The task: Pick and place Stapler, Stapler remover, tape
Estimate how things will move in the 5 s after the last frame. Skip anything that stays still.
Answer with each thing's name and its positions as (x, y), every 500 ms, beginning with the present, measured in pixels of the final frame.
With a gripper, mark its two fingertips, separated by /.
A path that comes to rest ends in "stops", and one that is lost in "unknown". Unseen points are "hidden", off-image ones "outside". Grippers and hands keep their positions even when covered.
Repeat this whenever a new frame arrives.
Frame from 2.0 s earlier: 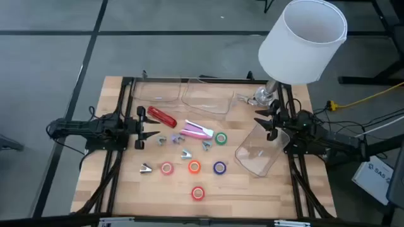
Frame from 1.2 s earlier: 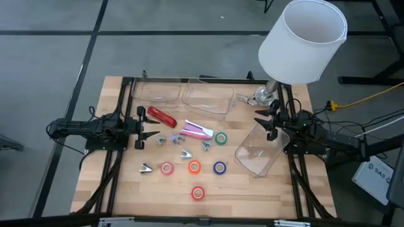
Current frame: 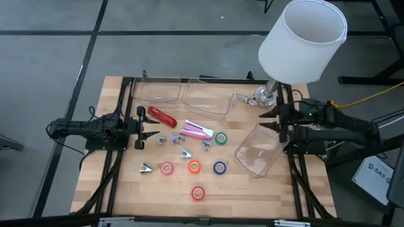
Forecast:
robot's right gripper: (259, 125)/(259, 118) (242, 144)/(240, 136) (238, 172)/(234, 164) (220, 185)/(216, 177) (209, 189)/(205, 181) (198, 191)/(194, 184) (201, 183)/(197, 176) (202, 179)/(198, 172) (198, 173)/(195, 167) (199, 169)/(198, 168) (201, 162)/(200, 160)

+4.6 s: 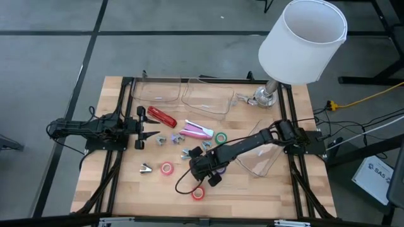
orange tape roll: hidden hidden hidden (227, 137) (252, 139) hidden hidden hidden hidden (259, 137) (259, 137)
robot's right gripper: (199, 169)/(199, 167) (201, 160)/(200, 159) (205, 155)/(205, 154) (228, 145)/(228, 144) (253, 143)/(253, 142) (261, 143)/(262, 142) (260, 139)/(262, 136) (258, 139)/(262, 134) (249, 142)/(251, 136) (229, 145)/(230, 137) (217, 148)/(216, 141)

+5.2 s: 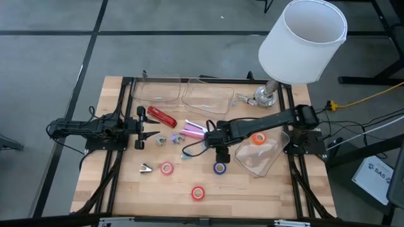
robot's right gripper: (218, 147)/(219, 140) (219, 143)/(221, 136) (224, 145)/(225, 142) (221, 142)/(221, 140) (226, 144)/(226, 142) (250, 149)/(251, 147) (255, 145)/(256, 144) (259, 148)/(260, 147) (260, 143)/(261, 141) (262, 137)/(265, 133) (252, 138)/(258, 131)

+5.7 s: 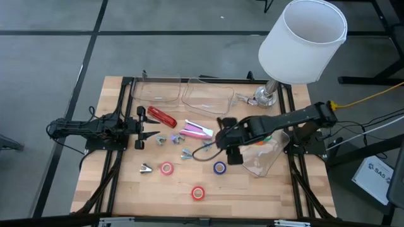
robot's right gripper: (224, 149)/(223, 140) (220, 167)/(216, 160) (220, 171)/(216, 164) (222, 175)/(217, 168) (224, 175)/(219, 169) (222, 172)/(221, 171) (219, 166)/(218, 164) (231, 150)/(230, 148) (253, 142)/(253, 140) (256, 150)/(256, 149) (253, 155)/(254, 151)

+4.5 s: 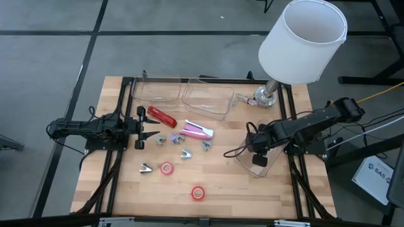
robot's right gripper: (256, 150)/(256, 149) (253, 155)/(254, 151) (254, 159)/(255, 152) (253, 156)/(253, 148) (227, 146)/(226, 137) (212, 144)/(214, 137) (210, 144)/(211, 141) (210, 144)/(211, 141) (208, 143)/(208, 143) (205, 144)/(205, 144) (200, 141)/(200, 141)

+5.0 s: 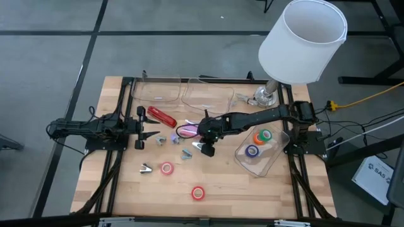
light blue staple remover: (199, 146) (197, 131) (198, 115) (199, 98) hidden hidden hidden hidden (205, 96) stops
robot's right gripper: (200, 141)/(200, 141) (198, 122)/(198, 122) (200, 97)/(200, 97) (202, 91)/(202, 91) (203, 91)/(203, 91) (200, 93)/(202, 89) (199, 95)/(202, 91) (196, 102)/(197, 97) (190, 121)/(191, 116) (190, 150)/(189, 144) (185, 151)/(185, 145)

